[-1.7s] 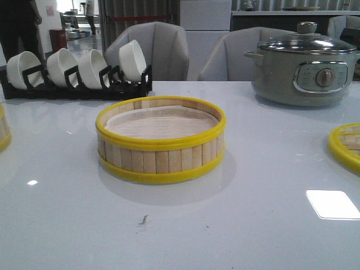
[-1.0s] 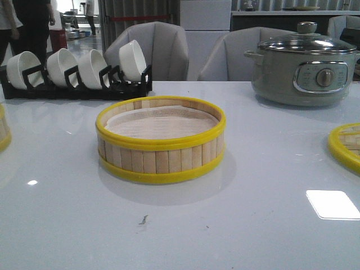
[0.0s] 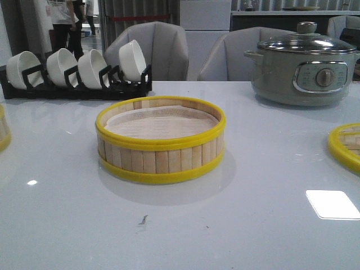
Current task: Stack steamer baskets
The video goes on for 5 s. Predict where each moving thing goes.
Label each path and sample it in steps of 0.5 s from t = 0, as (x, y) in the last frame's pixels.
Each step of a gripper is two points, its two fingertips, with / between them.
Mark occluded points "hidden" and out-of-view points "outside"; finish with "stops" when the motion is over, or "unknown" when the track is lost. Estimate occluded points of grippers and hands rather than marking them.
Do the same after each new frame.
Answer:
left gripper: outside outside outside outside outside outside outside outside outside (0, 87)/(12, 95) (0, 94)/(14, 102)

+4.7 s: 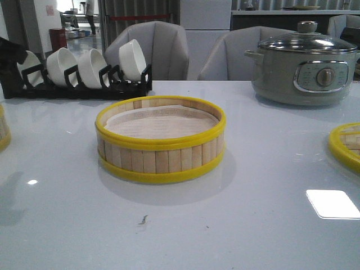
bamboo steamer basket with yellow rims: (3, 127) (3, 127) (3, 127) (3, 127) (3, 127) (5, 127) (8, 127) (80, 93) (152, 92) (162, 103) (161, 104)
left gripper: (0, 87)/(12, 95) (0, 99)/(16, 107) (0, 111)/(19, 120) (0, 121)/(21, 130) (3, 124)/(18, 130) (8, 122)/(20, 126) (15, 117)/(26, 120) (115, 83)/(127, 87) (200, 84)/(212, 89) (215, 111)/(227, 116) (213, 110)/(225, 115)

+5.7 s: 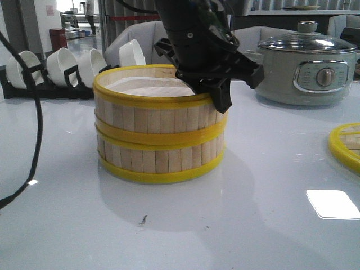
left gripper: (211, 107)/(223, 113) (208, 104)/(225, 111) (205, 100)/(226, 110) (201, 96)/(228, 109) (204, 66)/(233, 77) (198, 18)/(213, 20) outside outside outside outside outside

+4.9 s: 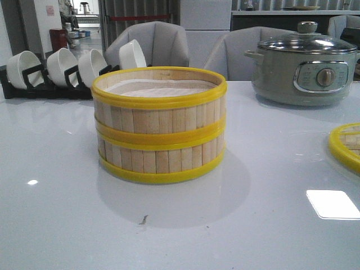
woven steamer lid with yellow rim: (348, 146) (348, 146) (348, 146) (348, 146) (348, 146) (346, 143) (344, 137) (342, 132) (270, 37) (152, 55) (157, 77)
right gripper: outside outside outside outside outside outside outside outside (260, 14)/(278, 12) (148, 32)/(165, 30) (150, 55)/(166, 52)

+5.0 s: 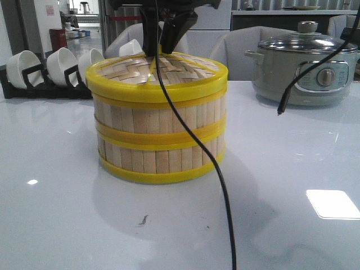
right gripper: (150, 55)/(166, 53) (148, 55)/(168, 53) (146, 56)/(169, 53) (148, 6)/(174, 4) outside outside outside outside outside outside outside

